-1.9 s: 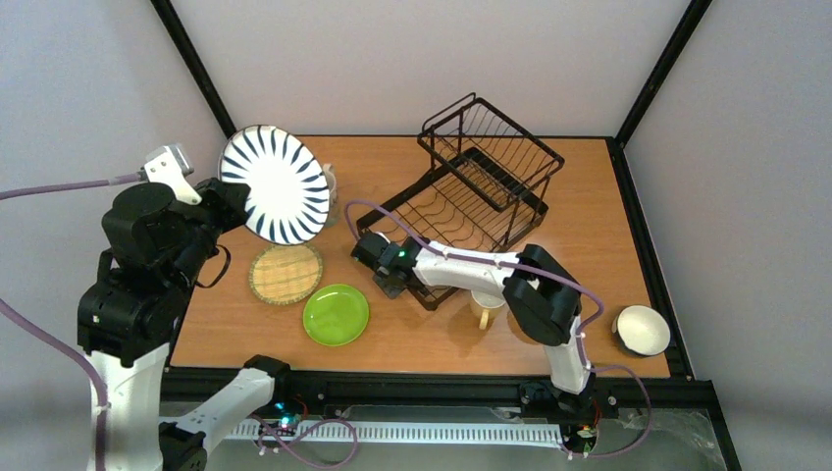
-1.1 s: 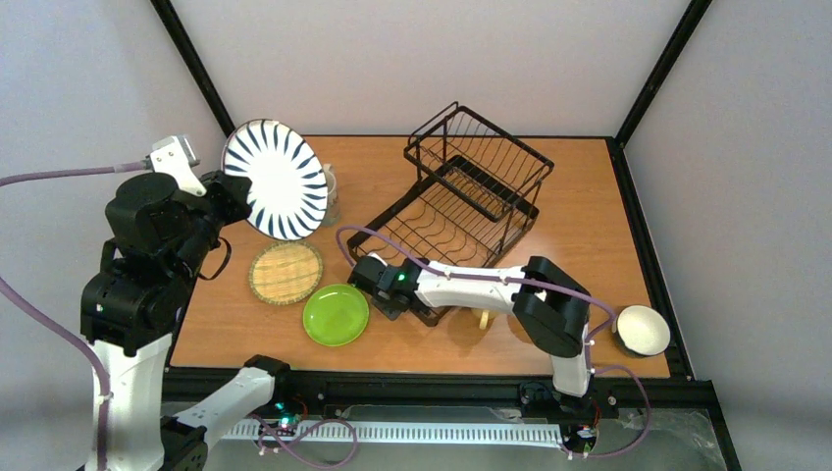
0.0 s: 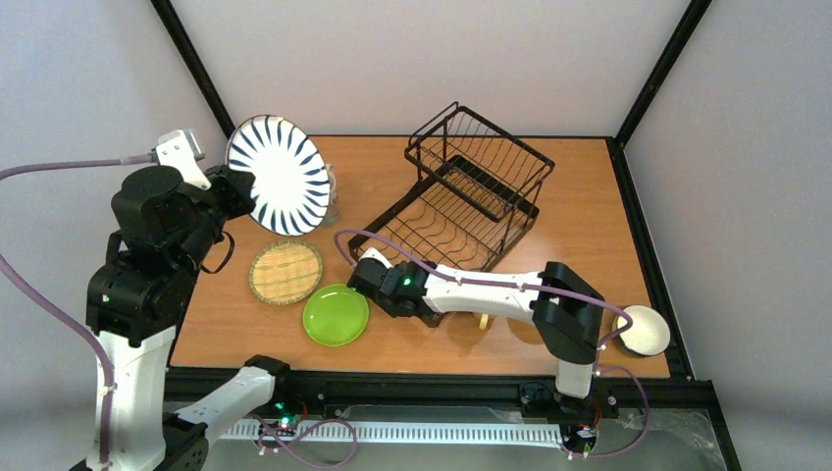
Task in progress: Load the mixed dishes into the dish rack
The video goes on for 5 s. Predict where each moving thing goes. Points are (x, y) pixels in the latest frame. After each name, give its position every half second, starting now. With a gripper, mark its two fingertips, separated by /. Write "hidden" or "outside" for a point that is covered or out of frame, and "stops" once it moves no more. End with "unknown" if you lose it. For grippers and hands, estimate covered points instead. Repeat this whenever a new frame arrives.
blue-striped white plate: (278, 176) (283, 169) (311, 140) (339, 111) (370, 94) (406, 95) (433, 104) (434, 87) (438, 94) (440, 109) (445, 107)
left gripper: (256, 178)/(255, 199) (260, 172)/(259, 193) (288, 140)/(284, 158) (316, 108)/(309, 123) (348, 88)/(341, 102) (386, 88)/(379, 96) (419, 98)/(412, 100) (421, 85)/(415, 85) (425, 90)/(419, 90) (431, 106)/(425, 104) (441, 111)/(433, 106)
right gripper: (395, 316)/(380, 304) (393, 302)/(377, 289) (442, 259)/(427, 247) (491, 216)/(477, 205) (505, 212)/(493, 201) (499, 216)/(487, 206) stops

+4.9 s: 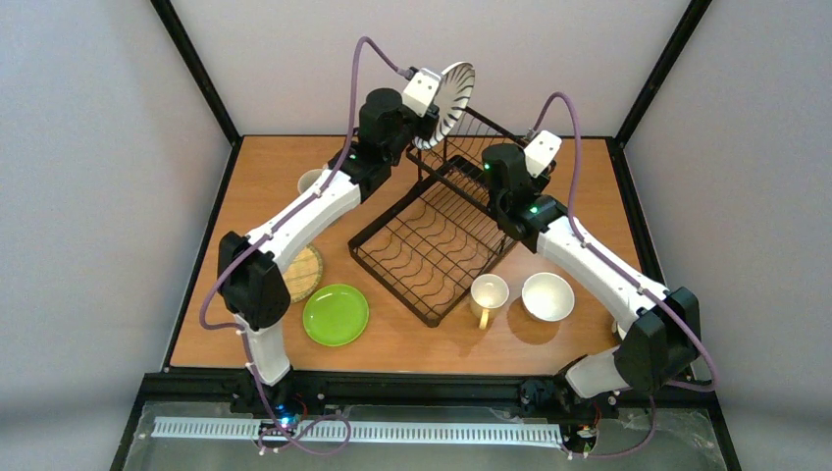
left gripper: (441, 111)/(433, 105) (442, 113)/(434, 108) (443, 119)/(434, 112) (441, 119)/(430, 111) (432, 116)/(421, 103) (404, 127)/(403, 100) (345, 171)/(339, 147) (303, 226)/(297, 202) (288, 257)/(284, 232) (273, 190)/(263, 178) (246, 215)/(238, 211)
right gripper: (501, 217)/(489, 207) (502, 218)/(490, 208) (502, 219)/(490, 208) (502, 219)/(490, 208) (502, 218)/(490, 208) (493, 215)/(481, 203) (440, 204)/(430, 186) (402, 214)/(391, 191) (391, 244)/(378, 217) (387, 249)/(373, 221) (382, 250)/(365, 223)

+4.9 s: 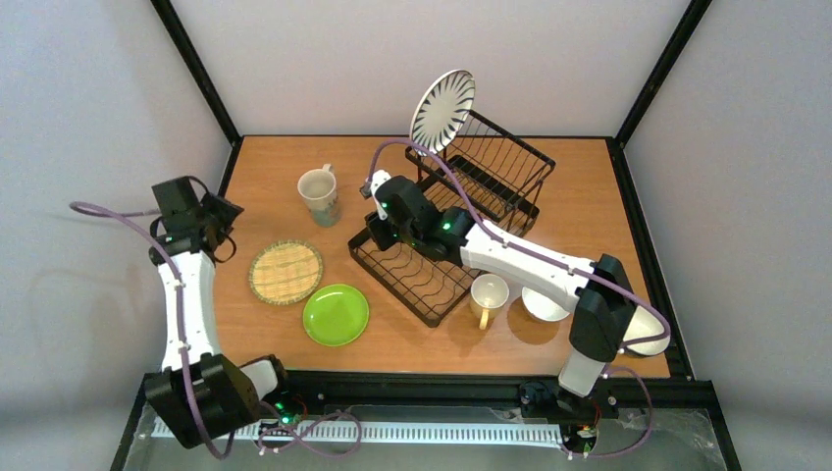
left gripper: (243, 211)/(235, 204) (257, 234)/(251, 237) (271, 256)/(266, 269) (284, 278)/(280, 299) (291, 295)/(287, 316) (291, 299)/(289, 319) (277, 288)/(278, 308) (279, 295)/(280, 315) (280, 294)/(280, 313) (278, 290)/(278, 308) (277, 290)/(276, 304)

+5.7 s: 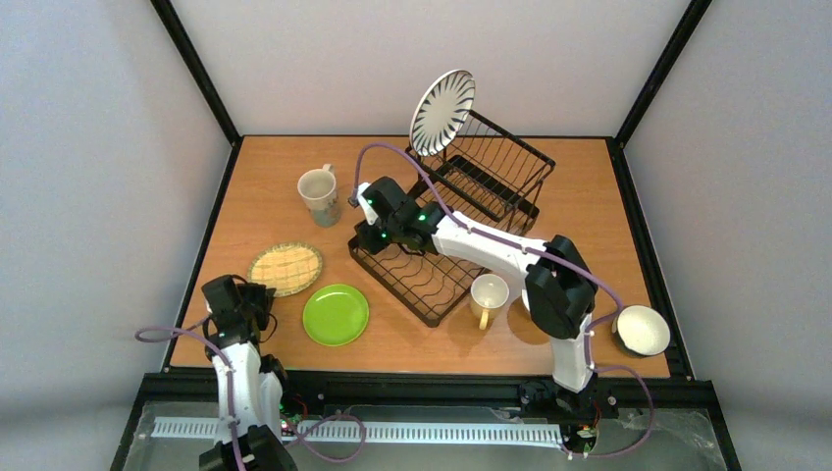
woven bamboo plate: (285, 269) (282, 258) (279, 247) (279, 230) (282, 220) (286, 212) (287, 206) (287, 199) stops
left gripper: (276, 289)/(273, 298) (271, 277)/(268, 286) (267, 265)/(264, 273) (268, 251)/(264, 260) (270, 243)/(266, 252) (273, 237)/(269, 246) (276, 233)/(272, 242) (279, 230)/(275, 239) (282, 225)/(278, 237) (283, 219)/(279, 234) (280, 213)/(275, 226)
right gripper: (372, 254)/(355, 232) (362, 251)/(350, 228) (353, 248)/(345, 224) (332, 227)/(332, 206) (324, 217)/(326, 198) (318, 210)/(322, 194) (313, 203)/(318, 191) (309, 197)/(313, 189) stops

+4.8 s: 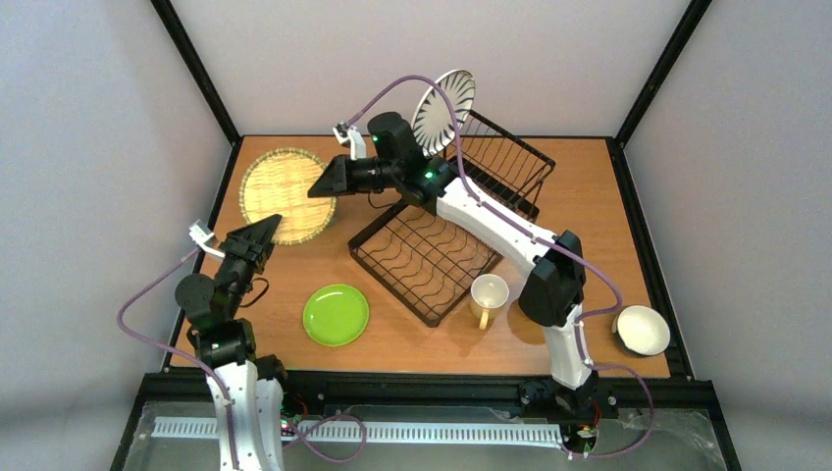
woven bamboo plate: (287, 196) (295, 195) (292, 197) (290, 198) (290, 198) (285, 186) (272, 149) (304, 125) (368, 116) (431, 107) (455, 106)
left gripper: (282, 215)/(277, 229) (276, 211)/(272, 223) (278, 209)/(274, 219) (281, 206)/(276, 216) (283, 205)/(278, 214) (277, 192)/(272, 201) (264, 155)/(258, 164) (296, 126)/(290, 135) (360, 112)/(354, 119) (424, 97)/(418, 103) (462, 107)/(453, 103)
right gripper: (308, 196)/(313, 189) (316, 198)/(321, 190) (313, 198)/(318, 191) (311, 199)/(316, 191) (308, 201)/(313, 193) (312, 197)/(318, 188) (344, 177)/(350, 168) (391, 169)/(395, 160) (438, 176)/(438, 166) (486, 183)/(481, 172) (502, 185)/(495, 173)

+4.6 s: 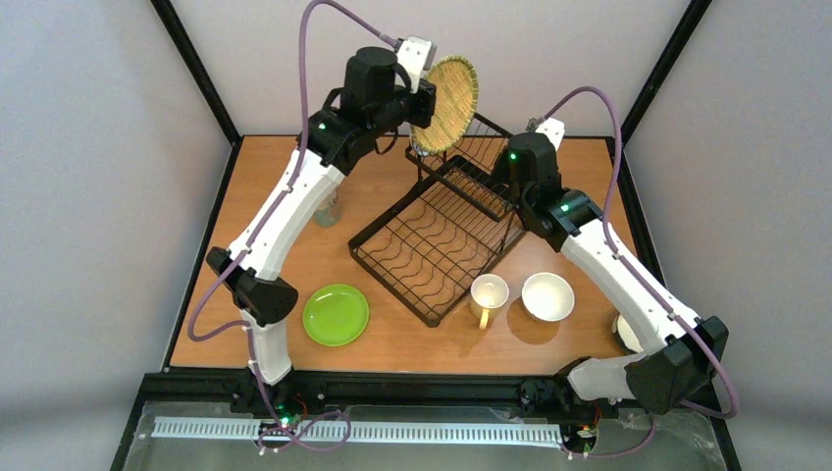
woven bamboo plate: (443, 105) (458, 107) (462, 103) (458, 114) (454, 125) (453, 129) (452, 131) (452, 129) (452, 128) (447, 121) (443, 119)
left gripper: (437, 94)/(430, 100) (468, 111)/(459, 104) (471, 111)/(462, 104) (466, 120)/(457, 114) (461, 130)/(452, 123) (460, 133)/(450, 126) (459, 133)/(450, 127) (460, 128)/(450, 122) (460, 123)/(451, 117) (456, 117)/(447, 112) (453, 114)/(443, 109)

